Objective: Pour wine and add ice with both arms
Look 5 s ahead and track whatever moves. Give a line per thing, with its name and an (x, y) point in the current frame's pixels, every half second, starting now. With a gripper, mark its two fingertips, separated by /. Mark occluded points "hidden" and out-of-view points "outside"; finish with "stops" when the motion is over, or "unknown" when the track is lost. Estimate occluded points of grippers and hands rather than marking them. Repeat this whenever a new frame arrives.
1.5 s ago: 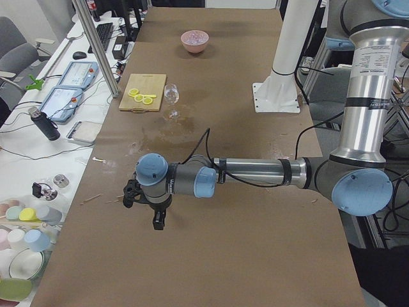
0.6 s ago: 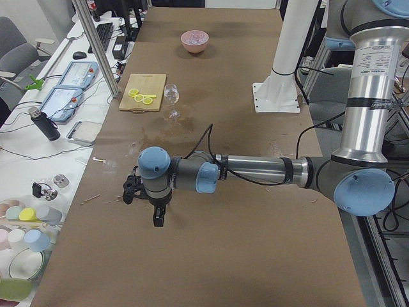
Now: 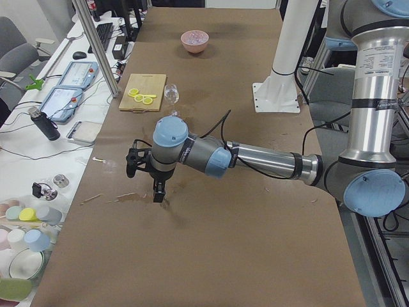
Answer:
robot's left gripper: (157, 202)/(159, 179) (152, 198)/(156, 176) (158, 185)/(163, 165) (164, 191)/(168, 171) (169, 197)/(171, 176) (168, 202)/(171, 182) (167, 203)/(170, 185) (165, 205)/(167, 186) (162, 205)/(164, 187) (160, 204)/(162, 186) (160, 207)/(163, 189)
robot's right gripper: outside outside (186, 2)/outside (185, 13)/(187, 8) (182, 23)/(184, 18) (183, 31)/(185, 24) (188, 38)/(190, 31) (190, 43)/(192, 37) (193, 44)/(195, 38) (194, 44)/(195, 41) (193, 44)/(194, 42)

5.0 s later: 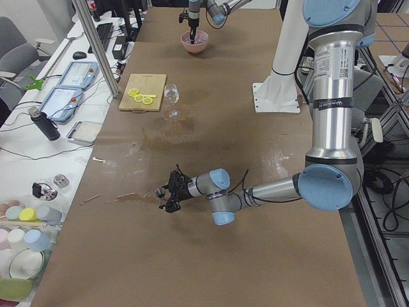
steel jigger: (162, 198) (162, 198) (162, 198) (162, 198) (162, 198) (162, 198) (162, 198) (162, 197) (161, 196) (159, 191) (158, 182)
robot's left gripper: (160, 207)/(163, 189) (162, 206)/(164, 189) (162, 206)/(164, 190) (160, 203)/(162, 188) (160, 204)/(162, 188) (160, 206)/(162, 191) (158, 203)/(160, 191) (157, 202)/(159, 191) (157, 201)/(158, 193) (157, 197)/(158, 192) (156, 187)/(157, 183)
robot's right gripper: (193, 44)/(194, 42) (191, 41)/(191, 39) (187, 33)/(188, 31) (183, 30)/(183, 28) (182, 26)/(183, 24) (182, 25)/(182, 23) stops

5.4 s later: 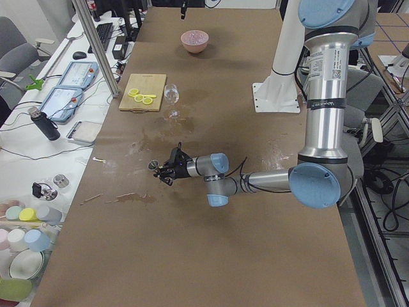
steel jigger: (157, 171) (155, 153) (153, 135) (153, 117) (161, 104) (167, 95) (170, 95) (171, 94) stops
robot's left gripper: (155, 175)/(156, 171) (156, 157)/(157, 153) (155, 148)/(156, 144) (147, 123)/(148, 120) (155, 105)/(156, 103) (163, 100)/(164, 99) (165, 100)/(166, 99) (167, 95)/(168, 95) stops
robot's right gripper: (183, 20)/(183, 18) (186, 19)/(186, 17) (187, 20)/(187, 18) (187, 18)/(188, 16) (189, 13)/(190, 12) (190, 12)/(191, 11) (192, 15)/(193, 13) (192, 17)/(193, 15) (191, 17)/(191, 15) stops

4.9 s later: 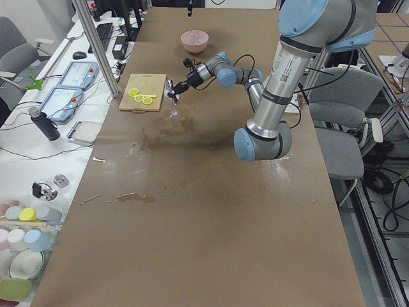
steel jigger: (173, 92) (172, 90) (171, 89) (171, 88) (171, 88) (171, 86) (171, 85) (171, 83) (170, 81) (169, 81) (163, 100)
robot's left gripper: (168, 97)/(169, 97) (168, 95)/(169, 96) (167, 92)/(168, 93) (166, 92)/(168, 94) (167, 92)/(168, 94) (167, 90)/(168, 92) (167, 89)/(168, 91) (166, 88)/(168, 91) (166, 85)/(167, 87) (164, 84)/(166, 85) (160, 98)/(162, 98)

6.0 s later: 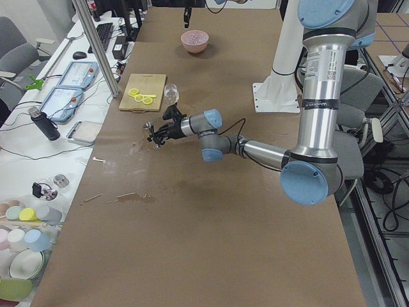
steel jigger: (152, 136) (147, 158) (143, 179) (144, 186) (145, 190) stops
robot's left gripper: (147, 143)/(149, 140) (137, 169)/(139, 165) (139, 183)/(141, 179) (142, 192)/(143, 187) (142, 194)/(143, 190) (142, 197)/(143, 193) (140, 198)/(141, 194) (142, 198)/(143, 194) (145, 199)/(146, 195) (144, 198)/(145, 193) (141, 195)/(142, 190)
robot's right gripper: (186, 31)/(187, 29) (185, 49)/(186, 47) (181, 70)/(182, 68) (180, 81)/(181, 79) (175, 87)/(176, 85) (171, 89)/(173, 87) (169, 88)/(170, 87) (166, 89)/(170, 84) (163, 83)/(168, 76) (160, 62)/(164, 56) (160, 45)/(162, 40)

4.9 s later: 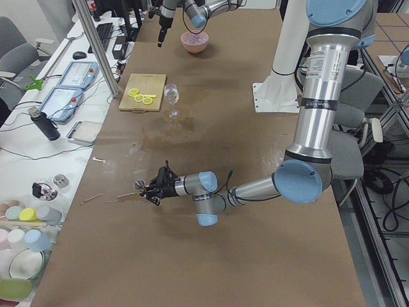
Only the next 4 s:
steel jigger: (142, 191) (144, 192) (146, 193) (147, 193) (148, 193) stops
robot's left gripper: (141, 195)/(142, 191) (141, 196)/(142, 192) (144, 197)/(145, 193) (146, 197)/(147, 193) (147, 197)/(148, 193) (147, 198)/(149, 192) (147, 200)/(150, 189) (149, 199)/(152, 185) (154, 197)/(158, 183)
robot's right gripper: (160, 51)/(162, 45) (162, 32)/(164, 26) (165, 12)/(167, 7) outside outside (185, 2)/outside (187, 5)/(190, 2) (185, 4)/(188, 0) (185, 3)/outside

